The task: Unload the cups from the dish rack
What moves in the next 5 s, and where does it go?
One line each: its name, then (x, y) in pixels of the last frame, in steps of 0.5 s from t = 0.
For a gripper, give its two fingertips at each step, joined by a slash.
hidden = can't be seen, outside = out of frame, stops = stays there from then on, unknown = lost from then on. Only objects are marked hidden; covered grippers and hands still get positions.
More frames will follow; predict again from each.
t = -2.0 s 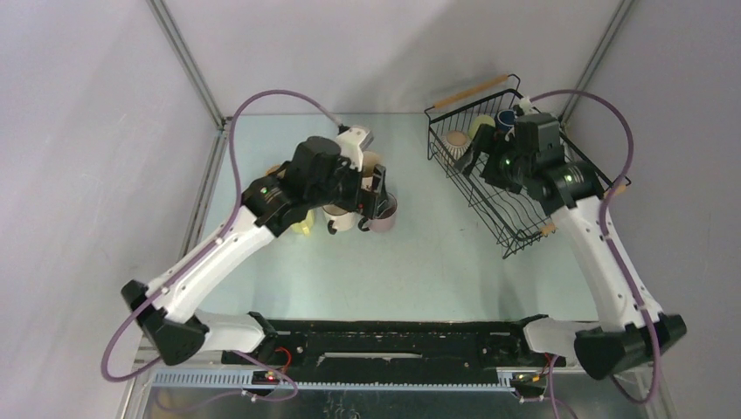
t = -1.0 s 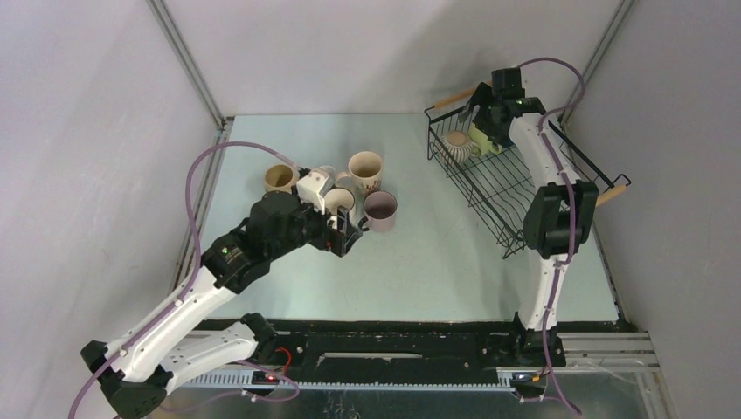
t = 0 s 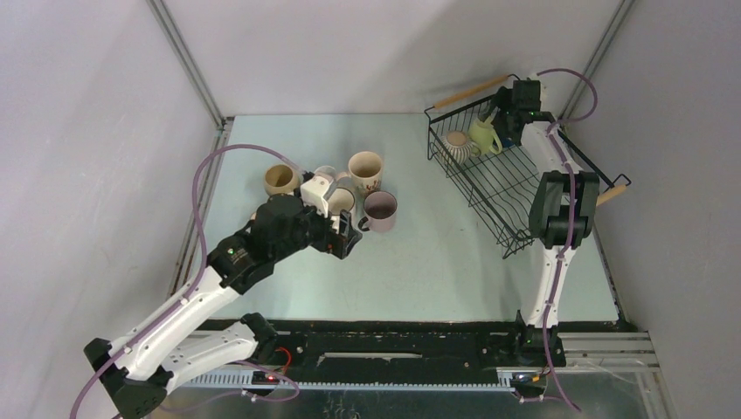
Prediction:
robot's right gripper: (485, 119)/(508, 135) (479, 123)/(501, 138) (472, 127)/(494, 141) (476, 129)/(496, 144) (473, 134)/(494, 148) (477, 146)/(493, 153) (486, 150)/(495, 153) (484, 154)/(494, 157) (485, 158)/(487, 159) (490, 164)/(493, 165) (496, 173)/(499, 173)

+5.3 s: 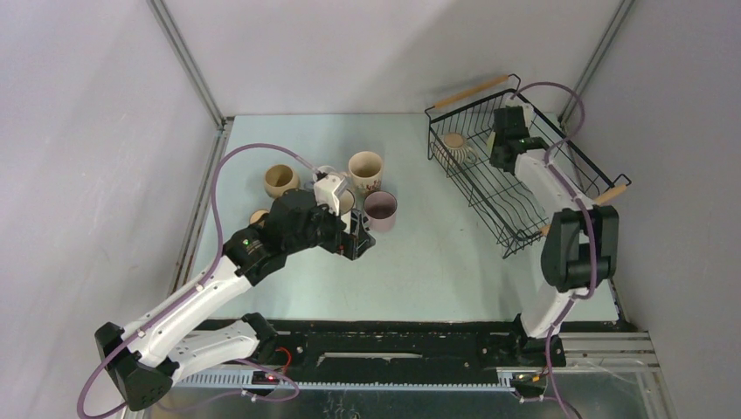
light green mug: (502, 139) (500, 128) (459, 133) (422, 138) (401, 142) (392, 143) (391, 146) (387, 159) (350, 199) (305, 233) (282, 250)
robot's left gripper: (347, 227)/(374, 240) (356, 209)/(382, 215) (367, 174)/(381, 169) (378, 160)/(383, 150) (384, 149)/(380, 139) (385, 142)/(382, 138) (384, 140)/(384, 140) (385, 153)/(385, 153) (355, 192)/(355, 192) (312, 231)/(312, 231) (297, 242)/(297, 242)
robot's right gripper: (504, 161)/(507, 162) (504, 155)/(508, 156) (454, 165)/(458, 165) (413, 171)/(416, 171) (398, 175)/(400, 176) (390, 176)/(392, 177) (376, 174)/(393, 181) (391, 179)/(413, 182) (405, 183)/(431, 185) (405, 186)/(433, 188) (407, 189)/(436, 190)

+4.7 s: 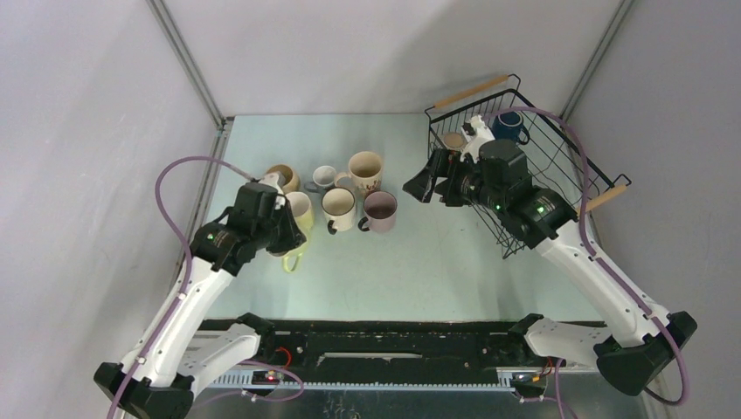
robot's left gripper: (303, 237)/(303, 237) (295, 247)/(295, 247) (294, 245)/(294, 245) (294, 246)/(294, 246) (290, 244)/(299, 241) (281, 239)/(310, 231) (292, 229)/(320, 225) (328, 214)/(354, 221) stops
robot's right gripper: (405, 186)/(434, 188) (409, 191)/(438, 192) (413, 193)/(443, 194) (415, 194)/(444, 195) (415, 194)/(444, 195) (414, 194)/(444, 195) (420, 187)/(449, 191) (451, 148)/(480, 161) (461, 124)/(487, 139) (452, 129)/(478, 139) (449, 135)/(475, 140)

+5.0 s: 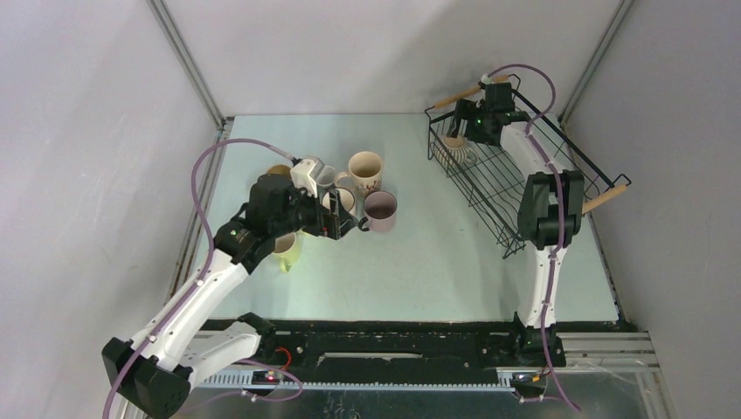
striped round mug: (456, 148) (459, 149) (462, 151) (469, 152) (469, 153) (470, 155) (471, 153) (471, 153) (473, 154) (472, 154) (467, 151)
robot's right gripper: (449, 134)/(476, 140) (442, 139)/(469, 140) (452, 138)/(478, 142) (463, 136)/(489, 147) (459, 135)/(486, 144) (460, 147)/(489, 148) (461, 138)/(490, 144) (461, 140)/(489, 145) (464, 149)/(493, 148) (460, 151)/(486, 152) (458, 141)/(478, 150)

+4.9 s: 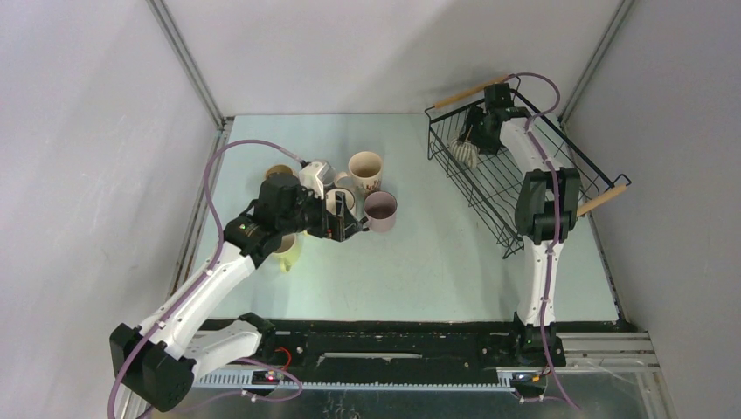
striped round mug: (468, 152) (463, 148) (468, 149) (469, 149) (468, 147) (471, 143) (485, 125) (478, 115) (442, 123) (415, 135) (389, 144)
robot's left gripper: (335, 219)/(361, 226) (335, 219)/(361, 226) (336, 219)/(361, 226) (337, 220)/(362, 227) (337, 220)/(362, 227) (337, 220)/(362, 227) (337, 220)/(362, 226) (341, 212)/(365, 214) (339, 190)/(359, 185) (357, 163)/(364, 153) (367, 153)/(361, 141)
robot's right gripper: (459, 143)/(479, 152) (454, 142)/(479, 150) (459, 158)/(478, 161) (461, 157)/(476, 159) (464, 162)/(473, 162) (469, 163)/(474, 163) (482, 146)/(488, 147) (489, 135)/(495, 136) (437, 156)/(444, 156) (409, 168)/(415, 169) (389, 172)/(393, 174)

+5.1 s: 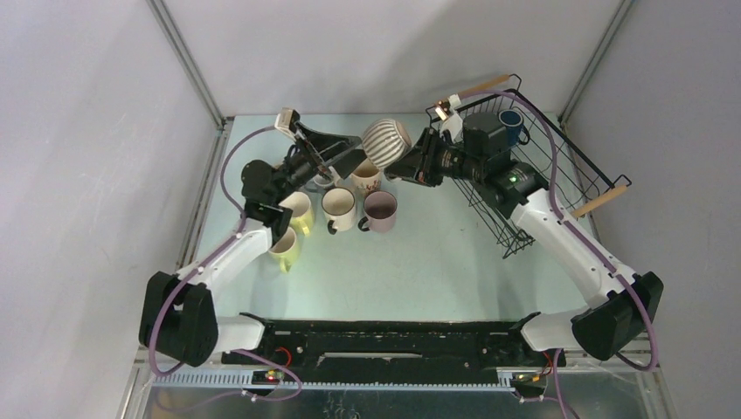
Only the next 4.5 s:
striped round mug: (386, 144) (376, 142) (375, 148) (374, 155) (369, 181) (343, 229) (332, 247) (329, 259) stops
robot's left gripper: (368, 151)/(360, 138) (371, 145)/(357, 136) (368, 144)/(368, 144) (373, 147)/(373, 147) (375, 171)/(375, 171) (358, 226)/(358, 226) (351, 245)/(351, 245) (347, 260)/(347, 260) (348, 257)/(348, 257) (342, 255)/(352, 255)
robot's right gripper: (386, 171)/(390, 173) (376, 171)/(379, 173) (375, 175)/(378, 177) (374, 171)/(389, 177) (404, 169)/(426, 174) (417, 176)/(443, 180) (419, 177)/(446, 181) (422, 180)/(450, 184) stops

